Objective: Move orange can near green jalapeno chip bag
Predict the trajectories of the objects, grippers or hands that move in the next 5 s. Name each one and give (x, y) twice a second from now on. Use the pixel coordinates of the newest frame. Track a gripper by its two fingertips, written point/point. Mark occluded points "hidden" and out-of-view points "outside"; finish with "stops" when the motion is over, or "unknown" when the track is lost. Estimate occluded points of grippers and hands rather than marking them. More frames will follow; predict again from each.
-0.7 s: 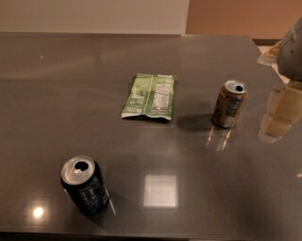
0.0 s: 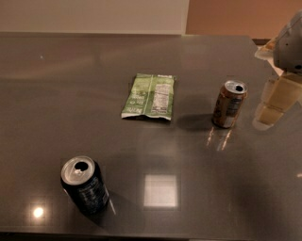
orange soda can: (229, 104) (229, 104) (229, 104) (229, 104) (226, 102) (223, 99) (219, 97) (206, 93) (193, 90) (187, 92) (186, 93)
robot gripper: (260, 127)/(258, 55) (251, 115)/(252, 54) (243, 112)/(246, 58) (239, 116)/(242, 65) (234, 113)/(237, 69) (227, 107)/(230, 71) (221, 100)/(224, 73) (208, 97)/(209, 71) (194, 94)/(194, 68) (189, 96)/(189, 70) (187, 96)/(187, 70)

